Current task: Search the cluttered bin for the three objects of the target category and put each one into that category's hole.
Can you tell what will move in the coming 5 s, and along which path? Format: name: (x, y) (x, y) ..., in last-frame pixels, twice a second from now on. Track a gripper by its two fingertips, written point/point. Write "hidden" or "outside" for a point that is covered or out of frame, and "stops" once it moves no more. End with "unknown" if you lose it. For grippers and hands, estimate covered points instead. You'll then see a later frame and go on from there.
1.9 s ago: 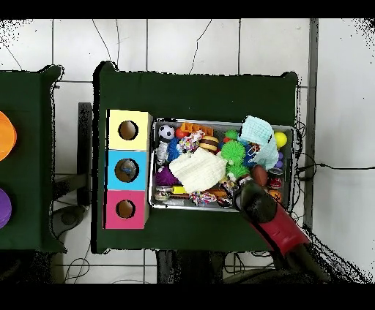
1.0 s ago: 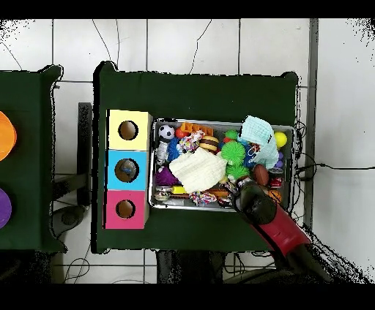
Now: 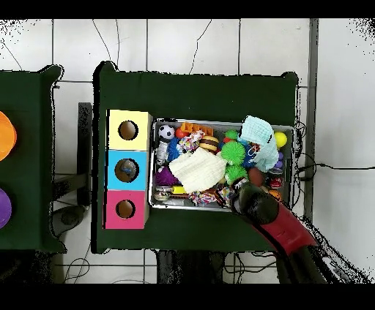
green spiky ball: (236, 175) (236, 177) (234, 178) (230, 179) (224, 181) (218, 183) (216, 183) (216, 182) hidden hidden hidden
polka-dot cloth: (228, 195) (227, 199) (224, 200) (215, 201) (208, 205) (206, 211) (206, 213) (207, 213) (209, 212) (212, 213) (210, 218)
gripper: (243, 186)/(244, 188) (244, 188)/(245, 190) (244, 188)/(246, 190) (237, 188)/(239, 190) (226, 190)/(228, 192) (219, 194)/(220, 196) (218, 193)/(219, 194) (217, 191)/(219, 193) (213, 181)/(216, 183) (214, 168)/(216, 169) (215, 158)/(218, 159)

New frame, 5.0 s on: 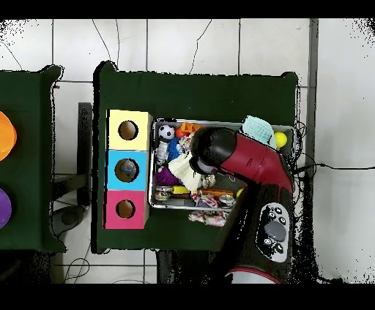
polka-dot cloth: (210, 218) (213, 224) (213, 225) hidden (213, 225) stops
gripper: (215, 158)/(218, 159) (211, 156)/(213, 158) (201, 154)/(204, 155) (194, 152)/(196, 154) (198, 155)/(200, 157) (202, 161)/(204, 162) (198, 159)/(208, 166) (197, 159)/(207, 166) (203, 159)/(212, 166) (222, 151)/(231, 159) (232, 146)/(240, 154)

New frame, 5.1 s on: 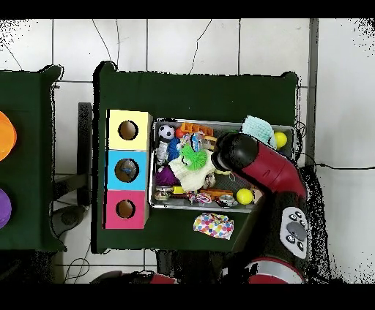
gripper: (232, 145)/(240, 153) (229, 142)/(238, 150) (228, 143)/(235, 151) (223, 153)/(231, 160) (222, 155)/(230, 162) (217, 157)/(225, 163) (219, 154)/(228, 160) (220, 153)/(229, 158) (219, 152)/(228, 158) (210, 153)/(220, 158) (203, 152)/(213, 160)

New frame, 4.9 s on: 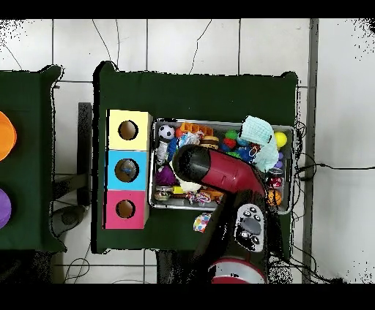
gripper: (202, 152)/(212, 159) (217, 157)/(225, 167) (221, 167)/(229, 176) (217, 164)/(224, 174) (211, 161)/(216, 172) (205, 165)/(210, 176) (200, 169)/(205, 179) (198, 173)/(202, 183) (194, 174)/(199, 184) (183, 181)/(189, 191) (198, 166)/(205, 176)

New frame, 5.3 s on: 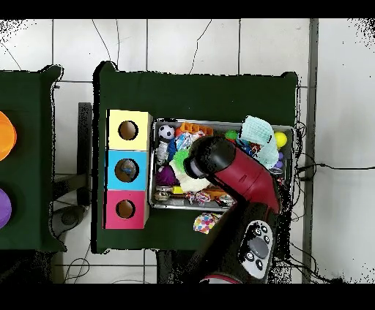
gripper: (210, 156)/(217, 166) (220, 155)/(227, 165) (225, 143)/(232, 152) (222, 140)/(228, 148) (220, 138)/(227, 146) (210, 135)/(217, 143) (201, 129)/(208, 138) (195, 126)/(202, 135) (195, 126)/(202, 135) (195, 128)/(202, 137) (195, 140)/(201, 150)

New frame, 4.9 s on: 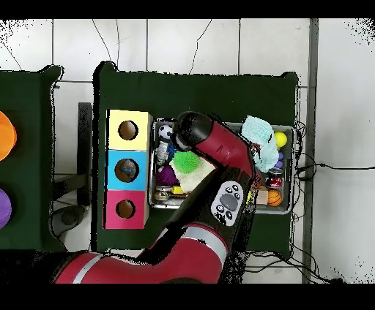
gripper: (195, 135)/(201, 145) (196, 145)/(202, 155) (198, 147)/(203, 156) (197, 147)/(203, 157) (195, 148)/(201, 158) (192, 145)/(197, 155) (188, 141)/(194, 150) (187, 141)/(193, 150) (187, 140)/(193, 149) (189, 136)/(196, 145) (200, 136)/(208, 145)

